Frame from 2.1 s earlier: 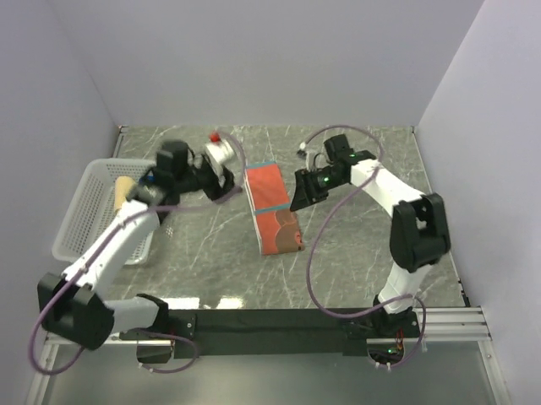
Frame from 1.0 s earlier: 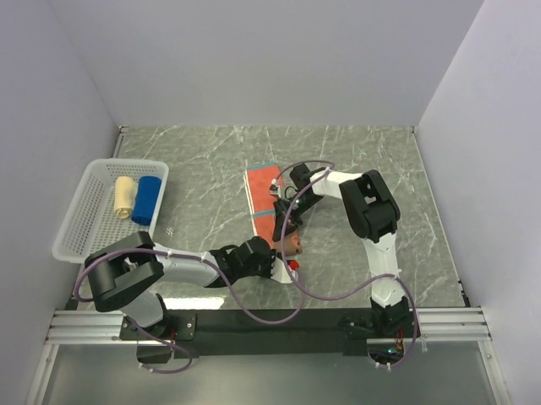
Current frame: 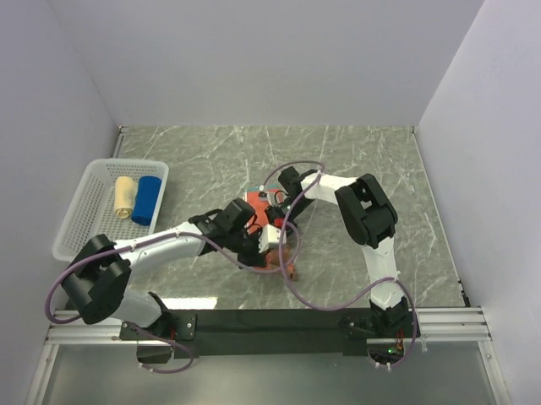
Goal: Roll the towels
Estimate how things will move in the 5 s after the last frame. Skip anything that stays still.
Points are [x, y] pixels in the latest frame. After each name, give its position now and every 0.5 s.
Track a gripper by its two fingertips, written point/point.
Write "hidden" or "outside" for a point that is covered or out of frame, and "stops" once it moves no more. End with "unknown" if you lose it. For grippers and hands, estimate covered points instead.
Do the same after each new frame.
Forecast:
orange towel: [269, 231] [268, 228] [268, 230] [268, 231] [269, 232] [268, 229] [266, 224] stops
robot's left gripper: [266, 266]/[266, 266] [260, 246]/[260, 246] [259, 254]/[259, 254] [260, 259]/[260, 259] [260, 259]/[260, 259] [259, 245]/[259, 245] [261, 235]/[261, 235] [258, 233]/[258, 233] [255, 230]/[256, 231] [241, 217]/[245, 222] [249, 234]/[251, 236]
robot's right gripper: [270, 248]/[270, 248] [271, 249]/[271, 249] [276, 237]/[276, 237] [285, 268]/[285, 268] [282, 240]/[282, 240] [281, 245]/[281, 245] [281, 233]/[282, 232] [290, 208]/[294, 209] [270, 232]/[274, 233] [270, 241]/[273, 243] [271, 242]/[273, 243]

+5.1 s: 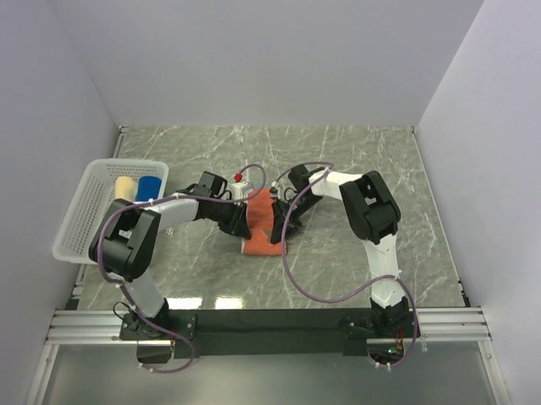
orange towel: [265, 221] [265, 219] [265, 219] [265, 218] [264, 218] [263, 217] [261, 219] [253, 224] [245, 229] stops
robot's left gripper: [248, 235]/[251, 237] [247, 226]/[252, 239] [256, 241]/[256, 261] [259, 246]/[259, 248] [259, 244]/[259, 246] [259, 242]/[259, 243] [259, 245]/[259, 245] [248, 252]/[249, 252] [233, 247]/[235, 248] [201, 201]/[203, 203] [212, 239]/[214, 250]
robot's right gripper: [272, 242]/[273, 243] [272, 240]/[273, 240] [271, 240]/[274, 241] [271, 236]/[276, 238] [323, 163]/[333, 162] [328, 194]/[345, 169] [282, 247]/[283, 230] [261, 254]/[261, 247] [250, 253]/[250, 253] stops

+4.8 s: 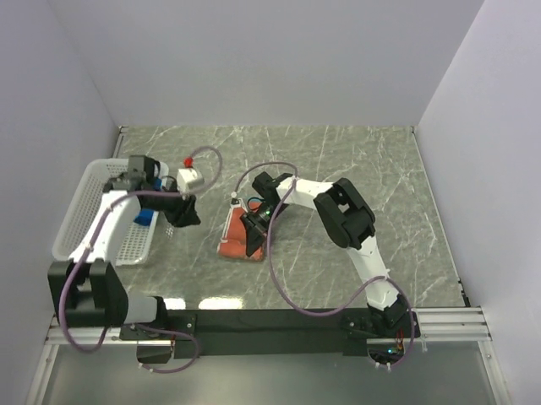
orange towel: [243, 231] [246, 231] [246, 230] [248, 228] [252, 226] [249, 227] [247, 230] [244, 232] [238, 239] [233, 250] [233, 252]
robot's left gripper: [197, 214]/[201, 222] [228, 249]/[227, 263] [240, 246]/[238, 258] [246, 247]/[245, 252] [248, 246]/[248, 250] [249, 242]/[249, 242] [246, 247]/[246, 247] [244, 247]/[244, 247] [235, 226]/[237, 227] [201, 171]/[204, 174] [204, 228]/[209, 242]
robot's right gripper: [248, 256]/[248, 256] [250, 254]/[250, 254] [250, 253]/[250, 253] [254, 249]/[256, 250] [288, 207]/[292, 207] [306, 211]/[310, 206] [261, 246]/[262, 231] [255, 251]/[254, 244] [248, 257]/[248, 252] [243, 268]/[243, 265] [243, 269]/[244, 268]

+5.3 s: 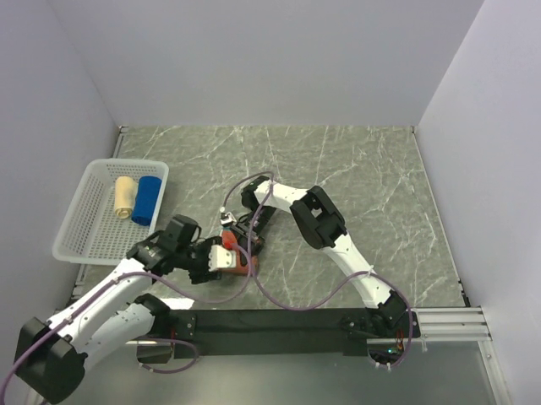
orange towel: [234, 253] [236, 251] [237, 248] [236, 244] [234, 240] [234, 241] [234, 243] [234, 246] [236, 255] [237, 257] [240, 255]
robot's left gripper: [218, 256]/[218, 276] [232, 254]/[230, 271] [235, 259]/[235, 260] [232, 250]/[232, 250] [232, 245]/[232, 245] [232, 245]/[232, 245] [229, 243]/[230, 243] [201, 200]/[204, 203] [198, 227]/[203, 251] [235, 245]/[232, 273] [241, 254]/[240, 259]
robot's right gripper: [243, 267]/[245, 268] [243, 267]/[245, 267] [250, 248]/[256, 250] [289, 202]/[294, 200] [266, 240]/[272, 222] [245, 254]/[244, 232] [241, 242]/[241, 242] [243, 250]/[243, 248] [245, 258]/[246, 258] [245, 262]/[247, 262] [249, 258]/[252, 259]

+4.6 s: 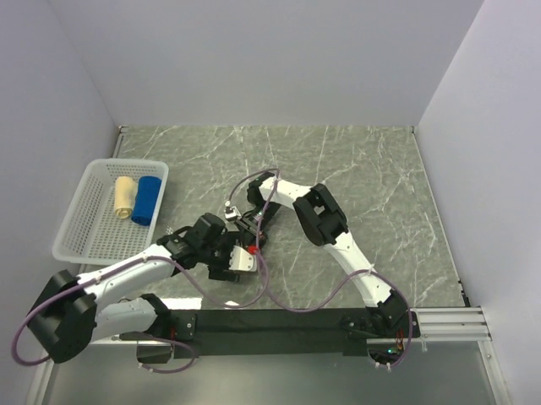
orange towel: [237, 257] [241, 255] [243, 249] [243, 246] [241, 245] [241, 249] [238, 252] [234, 244] [178, 198] [111, 166] hidden
robot's left gripper: [237, 246]/[233, 272] [242, 253]/[242, 258] [242, 248]/[243, 252] [243, 245]/[244, 249] [241, 243]/[243, 247] [235, 241]/[238, 257] [238, 242]/[240, 260] [240, 244]/[241, 249] [201, 189]/[205, 192] [106, 168]/[113, 169] [92, 190]/[98, 191]
robot's right gripper: [245, 262]/[247, 262] [252, 253]/[256, 254] [265, 234]/[274, 237] [260, 241]/[267, 243] [259, 243]/[259, 243] [256, 245]/[256, 245] [255, 246]/[255, 247] [257, 241]/[260, 245] [278, 220]/[283, 223] [293, 214]/[299, 217] [297, 217]/[304, 221]

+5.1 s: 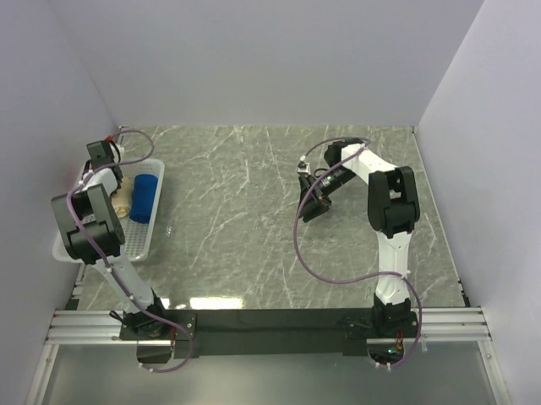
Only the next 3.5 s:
robot's left gripper: [93, 191]/[99, 192] [107, 192]/[113, 194] [106, 193]/[120, 195] [101, 185]/[119, 188] [101, 179]/[116, 181] [107, 181]/[119, 182] [96, 147]/[125, 152] [183, 161]/[207, 170]
robot's right gripper: [297, 217]/[304, 221] [298, 217]/[305, 221] [299, 217]/[305, 221] [299, 218]/[305, 221] [299, 218]/[305, 221] [299, 218]/[305, 222] [315, 198]/[322, 200] [344, 203]/[356, 203]

